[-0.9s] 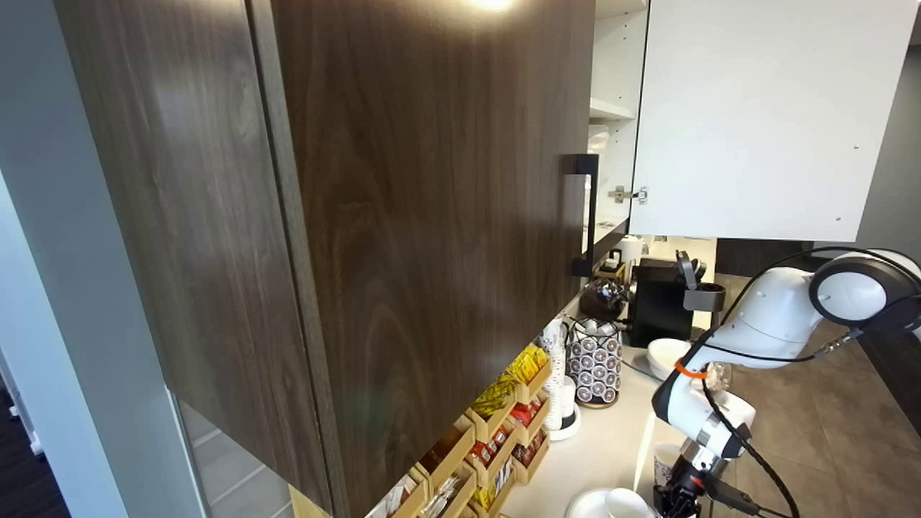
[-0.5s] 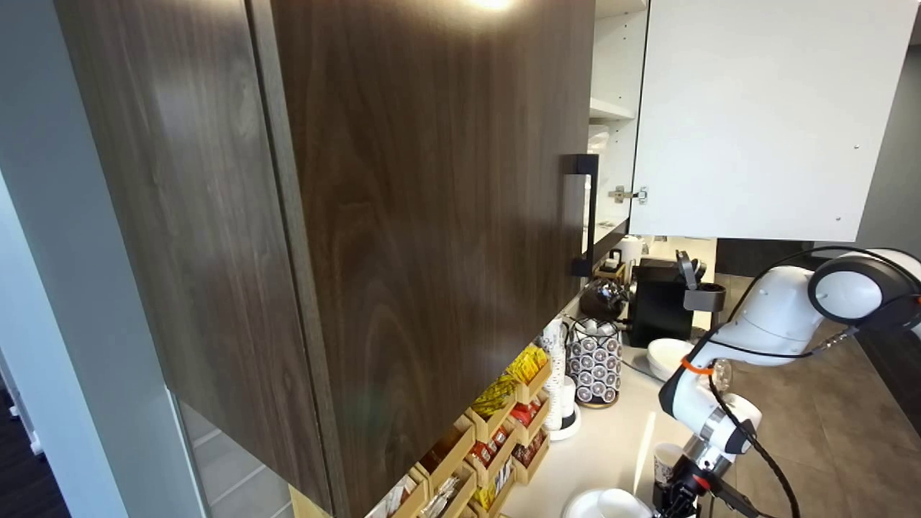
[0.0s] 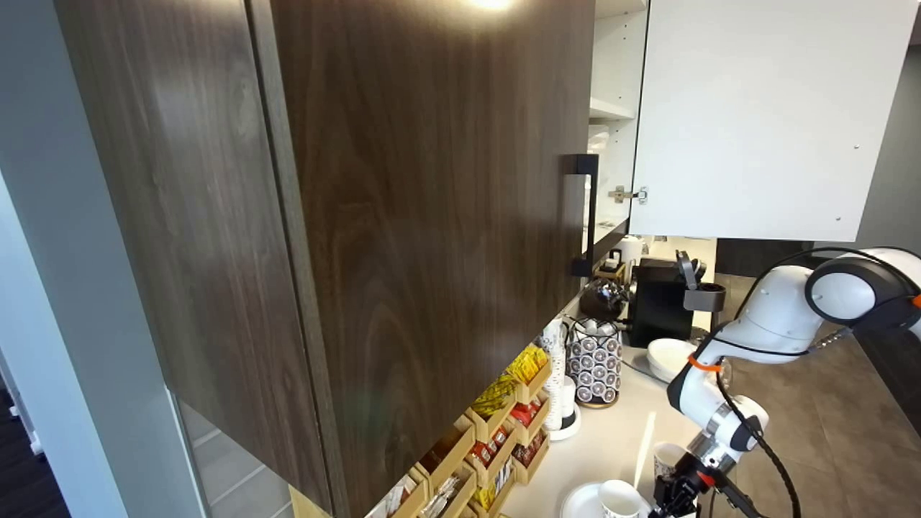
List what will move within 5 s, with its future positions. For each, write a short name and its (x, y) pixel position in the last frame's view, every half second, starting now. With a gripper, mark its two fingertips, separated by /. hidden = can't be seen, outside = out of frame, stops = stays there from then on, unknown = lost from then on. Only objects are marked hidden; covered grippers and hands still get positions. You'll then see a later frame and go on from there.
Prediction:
white plate: (607, 517) (607, 506) (610, 485) (613, 463) (614, 441) (619, 412) (623, 389) (628, 377) (643, 362) (658, 347) (657, 340)
patterned paper cup: (619, 508) (619, 493) (621, 470) (623, 447) (624, 424) (627, 393) (632, 371) (638, 360) (654, 343) (669, 327) (669, 319)
gripper: outside (650, 512)/(649, 511) (649, 482)/(648, 481) (656, 454)/(655, 454) (656, 449)/(655, 448) (662, 417)/(661, 416) (668, 397)/(667, 396) (668, 383)/(668, 382) (687, 364)/(687, 363) (704, 351)/(703, 350) (703, 349)/(703, 348)

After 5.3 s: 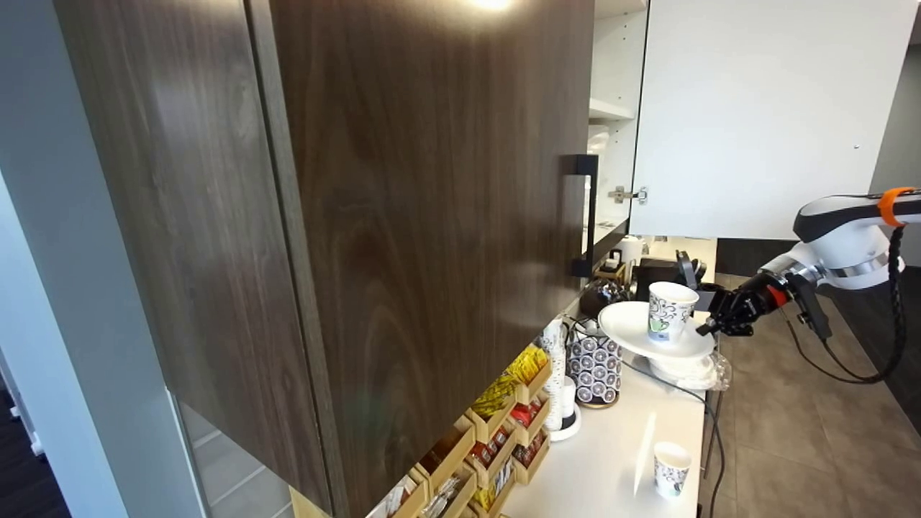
white plate: (656, 331) (655, 308) (655, 290) (656, 267) (650, 243) (629, 230) (608, 226) (592, 225) (580, 226) (571, 226) (567, 226)
patterned paper cup: (669, 311) (670, 288) (671, 270) (671, 248) (665, 223) (644, 211) (621, 207) (605, 207) (591, 209) (581, 209) hidden
gripper: (702, 337)/(701, 336) (701, 308)/(701, 307) (701, 303)/(701, 302) (702, 273)/(701, 272) (696, 253)/(695, 252) (674, 242)/(673, 240) (650, 235)/(650, 234) (634, 234)/(633, 233) (621, 238)/(620, 237) (612, 238)/(611, 237) (611, 241)/(602, 226)

